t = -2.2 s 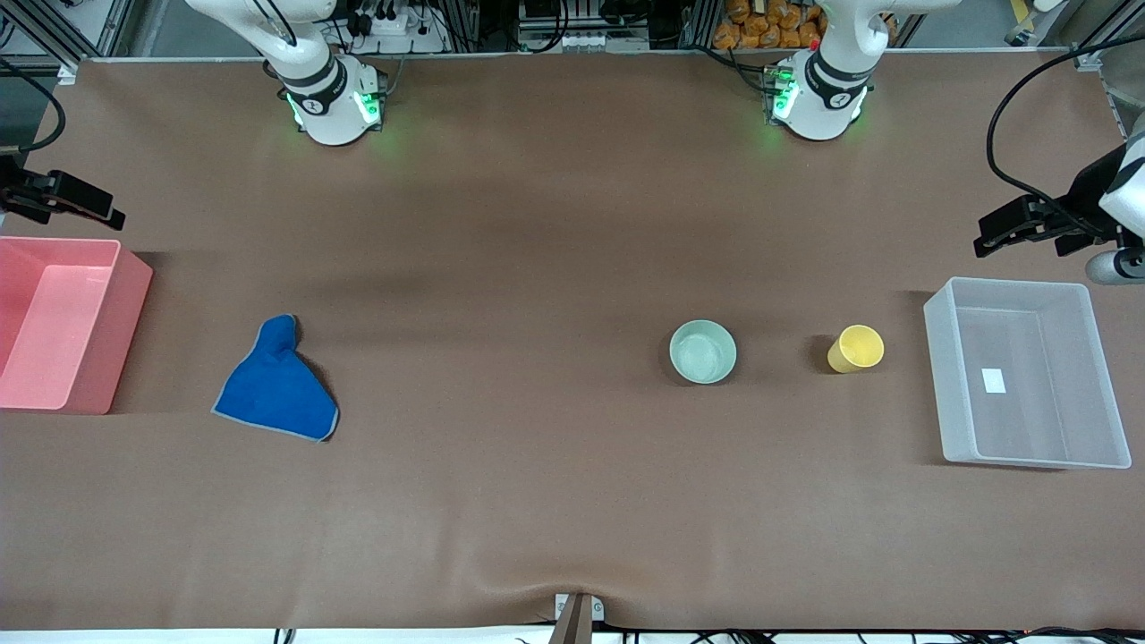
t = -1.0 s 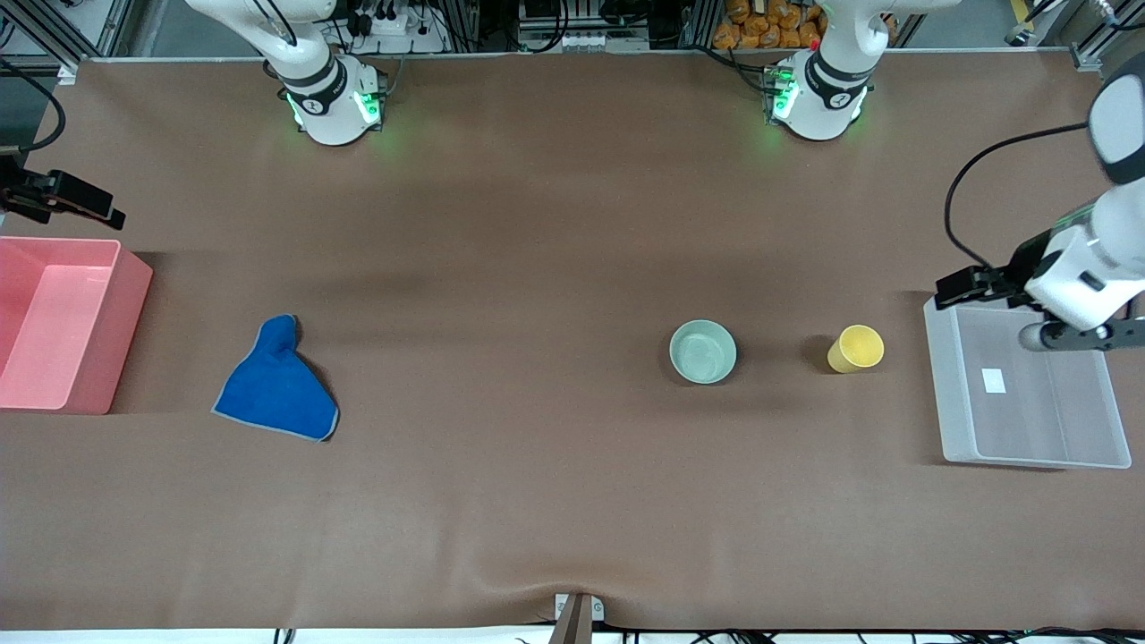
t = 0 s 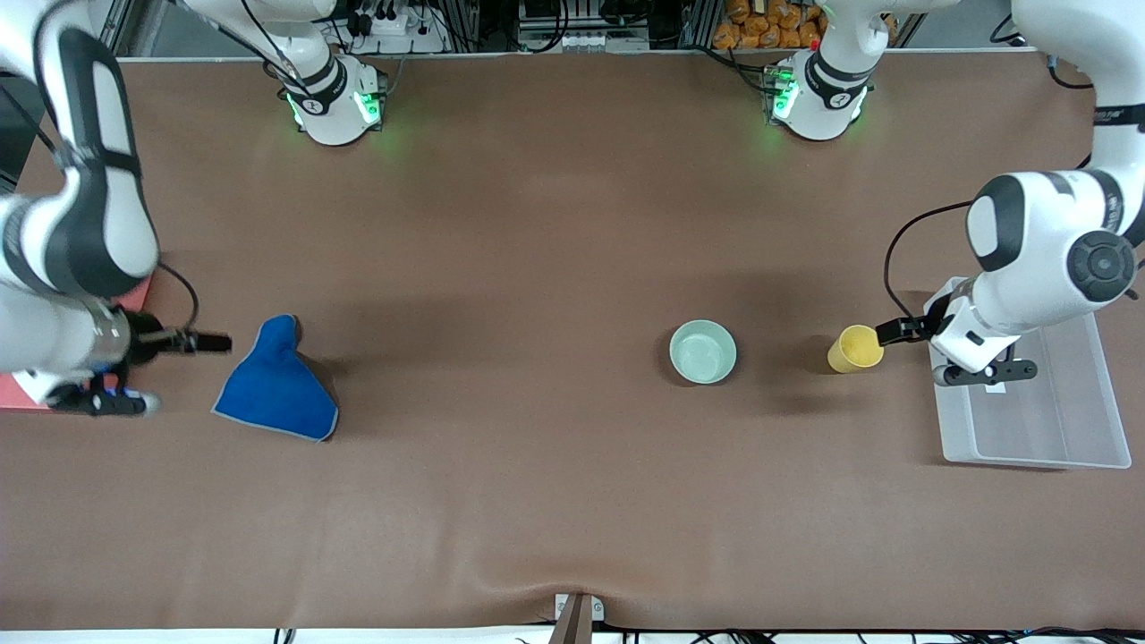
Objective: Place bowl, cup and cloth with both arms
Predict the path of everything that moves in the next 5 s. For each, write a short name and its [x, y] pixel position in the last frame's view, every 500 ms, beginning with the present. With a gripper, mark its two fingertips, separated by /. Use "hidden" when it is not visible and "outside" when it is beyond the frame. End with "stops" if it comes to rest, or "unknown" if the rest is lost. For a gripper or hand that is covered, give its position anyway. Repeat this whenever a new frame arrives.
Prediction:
yellow cup: [855, 349] [855, 349] [855, 349] [914, 350] [986, 350] [1015, 371] [1010, 397] [1002, 407] stops
blue cloth: [275, 385] [275, 385] [275, 385] [278, 385] [280, 386] [281, 386] [279, 392] [262, 403] [231, 412] [120, 371] [31, 315]
robot's left gripper: [883, 340]/[934, 336] [865, 348]/[909, 344] [871, 346]/[895, 343] [888, 350]/[890, 350] [989, 346]/[991, 346] [1066, 362]/[1068, 362] [1032, 394]/[1034, 394] [1020, 410]/[1022, 410] [1003, 410]/[1016, 410] [1010, 404]/[1060, 405] [994, 382]/[1050, 376]
robot's right gripper: [172, 340]/[227, 343] [248, 406]/[298, 405] [280, 424]/[327, 402] [288, 422]/[334, 398] [297, 413]/[340, 390] [313, 407]/[328, 400] [312, 415]/[313, 415] [285, 451]/[287, 450] [187, 426]/[189, 425] [56, 376]/[58, 375] outside

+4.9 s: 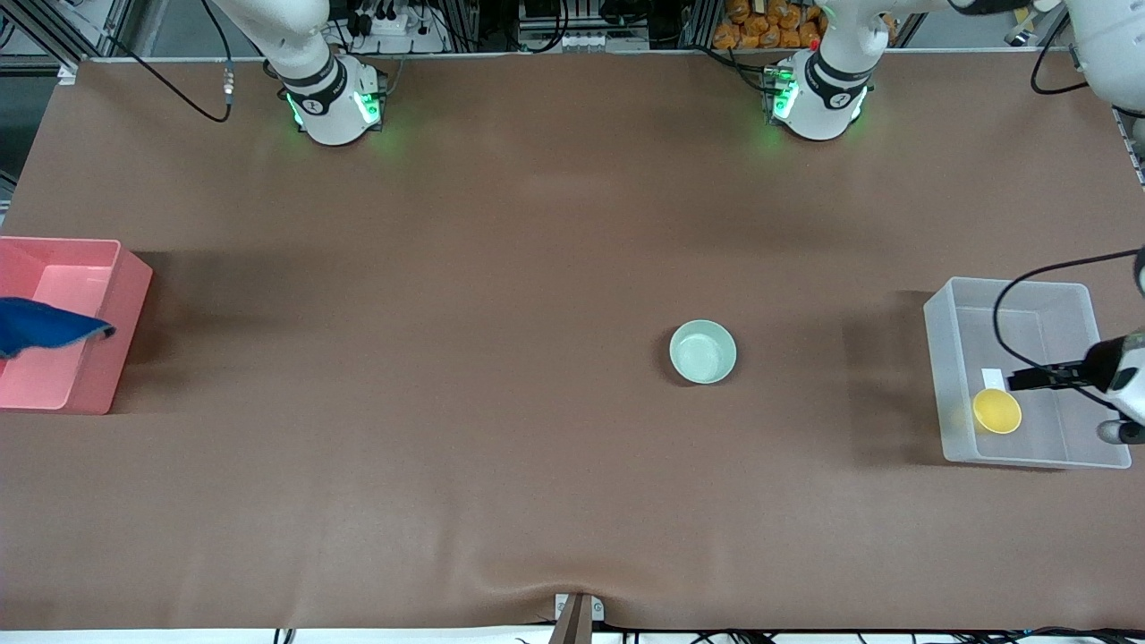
pale green bowl: [701, 352] [701, 352] [701, 352] [701, 352] [706, 354] [725, 362] [743, 370] [887, 358] [991, 331] [1018, 332] [1008, 337]
blue cloth: [38, 326] [8, 279] [21, 278] [34, 278] [43, 279] [43, 285] [43, 291] stops
robot's left gripper: [1014, 385]/[1068, 380] [902, 353]/[954, 341] [787, 336]/[834, 321] [738, 331]/[781, 318] [709, 338]/[739, 328] [717, 341]/[729, 337] [766, 357]/[767, 357] [918, 352]/[919, 352] [1028, 327]/[1029, 327] [1057, 331]/[1058, 331] [1038, 340]/[1039, 340]
robot's right gripper: outside outside outside outside outside/[0, 282] [5, 290]/[7, 289] outside outside/[10, 301] outside/[21, 331] [14, 355]/[71, 336] [73, 313]/[128, 309]

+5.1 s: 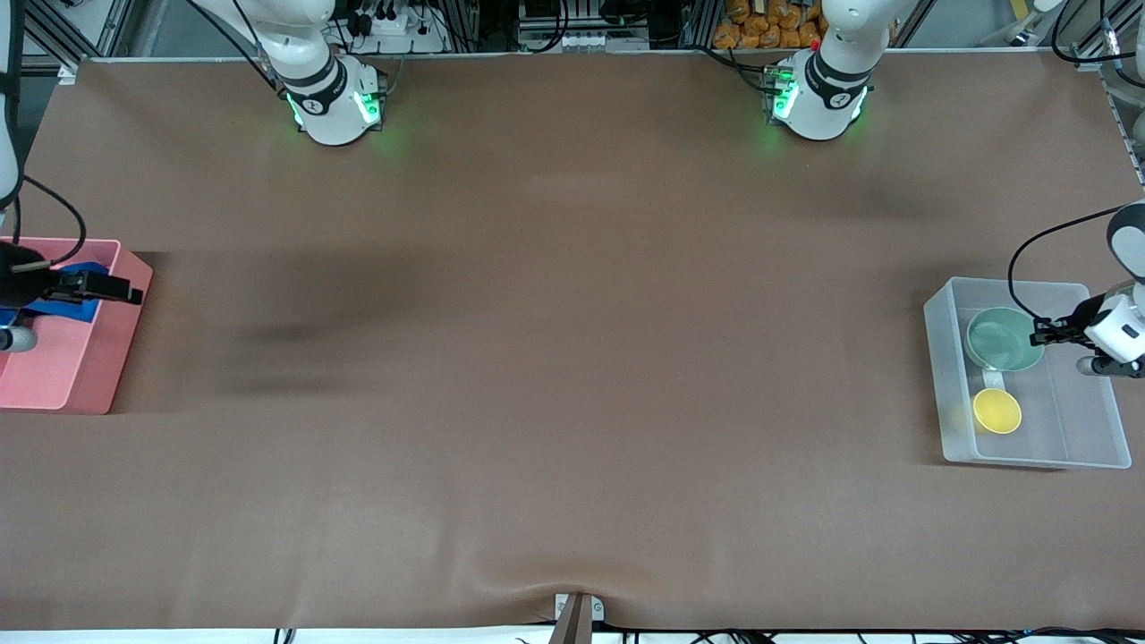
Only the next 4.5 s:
robot's left gripper: [1034, 341]/[1036, 341] [1021, 346]/[1028, 347] [1041, 350]/[1091, 358] [1011, 352]/[1074, 355] [930, 348]/[994, 343] [911, 320]/[977, 309] [945, 260]/[1016, 252] [986, 230]/[1064, 230] stops
robot's right gripper: [84, 299]/[139, 298] [112, 265]/[170, 266] [93, 232]/[154, 238] [75, 221]/[141, 228] [62, 199]/[131, 205] [50, 204]/[119, 211] stops

